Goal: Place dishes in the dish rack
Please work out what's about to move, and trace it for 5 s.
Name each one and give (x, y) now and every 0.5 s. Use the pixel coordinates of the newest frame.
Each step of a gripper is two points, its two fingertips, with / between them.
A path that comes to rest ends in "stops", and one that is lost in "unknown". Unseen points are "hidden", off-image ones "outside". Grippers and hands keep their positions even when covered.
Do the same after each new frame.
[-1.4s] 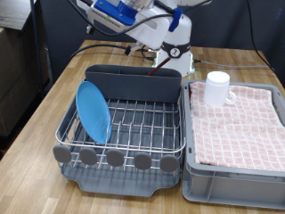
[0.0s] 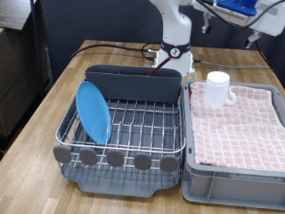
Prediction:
gripper: (208, 34)/(240, 46) (224, 31)/(255, 42) (228, 30)/(262, 38) (243, 34)/(275, 39) (251, 49)/(277, 52) (251, 71)/(273, 70) (247, 74)/(268, 71) (244, 82)/(263, 77) (243, 88)/(261, 81) (236, 93)/(253, 85) (228, 97)/(244, 89)

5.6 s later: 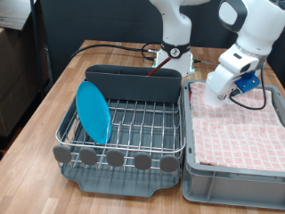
white mug: (218, 89) (217, 89) (223, 85) (231, 77) (232, 69) (220, 66) (194, 70) (185, 74) (175, 77) (172, 82) (175, 92)
gripper: (221, 98)/(233, 91) (226, 94)/(228, 93) (230, 93)/(231, 92) (241, 83)/(242, 83) (242, 67)/(244, 67) (226, 72)/(228, 72) (197, 73)/(200, 74) (181, 79)/(184, 80) (176, 79)/(179, 80) (173, 83)/(176, 84) (176, 94)/(180, 94)

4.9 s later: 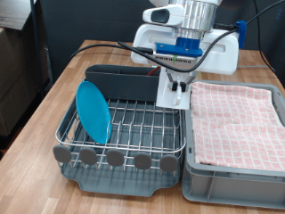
white mug: (174, 90) (178, 103) (182, 117) (185, 130) (178, 137) (172, 142) (172, 147) (171, 153) (171, 157) (171, 160) (171, 163)
gripper: (175, 92)/(179, 92) (180, 103)/(184, 103) (186, 120)/(190, 120) (187, 133)/(190, 133) (179, 140)/(182, 141) (173, 148)/(176, 148) (171, 149)/(175, 149) (172, 153)/(175, 154) (170, 164)/(174, 164) (167, 166)/(171, 166) (160, 164)/(179, 166)

